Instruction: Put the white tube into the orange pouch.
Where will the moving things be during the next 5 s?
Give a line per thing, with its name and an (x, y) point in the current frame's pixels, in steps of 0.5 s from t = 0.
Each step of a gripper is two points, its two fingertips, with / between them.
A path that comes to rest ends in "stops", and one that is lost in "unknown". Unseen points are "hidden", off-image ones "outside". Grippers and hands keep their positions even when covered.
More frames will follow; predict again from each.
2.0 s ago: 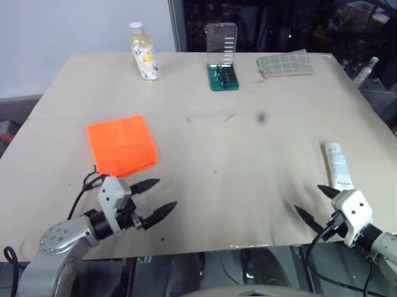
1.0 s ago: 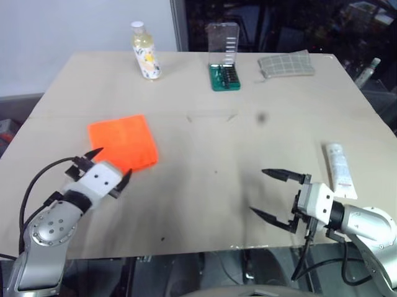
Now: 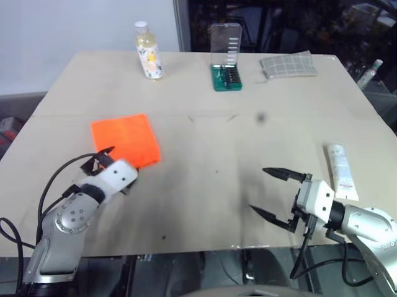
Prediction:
orange drawstring pouch: (123, 145) (125, 144) (127, 143) (136, 142) (147, 143) (146, 143) (140, 145) (138, 145) (145, 147) (198, 125) (197, 132)
white tube: (340, 170) (340, 170) (340, 170) (340, 170) (340, 170) (331, 170) (277, 168) (198, 167) (181, 155) (218, 130) hidden
left gripper: (115, 147)/(138, 168) (127, 149)/(142, 162) (140, 152)/(147, 156) (158, 143)/(162, 146) (172, 135)/(175, 137) (172, 135)/(175, 137) (164, 137)/(167, 139) (159, 137)/(163, 139) (174, 148)/(177, 150) (207, 138)/(210, 140) (223, 140)/(225, 144)
right gripper: (249, 205)/(262, 169) (249, 203)/(263, 168) (250, 201)/(265, 167) (265, 186)/(286, 164) (311, 172)/(343, 166) (320, 175)/(340, 173) (275, 174)/(286, 168) (203, 174)/(208, 164) (184, 161)/(192, 152) (226, 135)/(231, 129) (211, 146)/(215, 137)

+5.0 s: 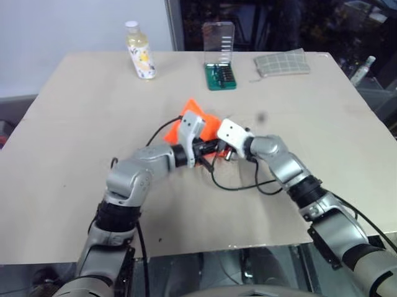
orange drawstring pouch: (197, 132) (193, 139) (192, 142) (193, 144) (194, 145) (193, 146) (194, 147) (194, 145) (195, 142) (196, 138) (206, 124)
left gripper: (223, 140)/(225, 144) (220, 140)/(222, 143) (215, 138)/(218, 141) (210, 134)/(212, 137) (205, 130)/(207, 133) (204, 136)/(207, 137) (202, 139)/(205, 141) (206, 134)/(210, 136) (216, 121)/(222, 123) (226, 107)/(234, 111) (220, 70)/(234, 76)
right gripper: (211, 146)/(215, 137) (204, 145)/(209, 136) (207, 148)/(215, 136) (216, 151)/(227, 136) (225, 155)/(238, 137) (227, 152)/(242, 140) (221, 149)/(230, 143) (226, 135)/(229, 133) (234, 102)/(237, 99) (242, 68)/(245, 66) (245, 15)/(249, 12)

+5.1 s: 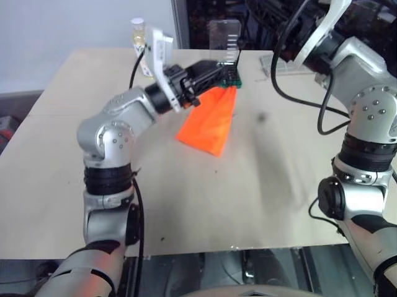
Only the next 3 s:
orange drawstring pouch: (209, 121) (206, 123) (206, 124) (210, 131) (212, 135) stops
left gripper: (218, 61)/(233, 68) (238, 36)/(254, 49) (247, 38)/(256, 46) (242, 75)/(245, 78) (222, 109)/(227, 113) (202, 125)/(211, 134) (182, 141)/(194, 154)
right gripper: (246, 3)/(249, 0) (238, 15)/(241, 12) (236, 17)/(240, 14) (245, 8)/(249, 7) (256, 39)/(264, 34) (263, 103)/(278, 91) (270, 168)/(292, 148)

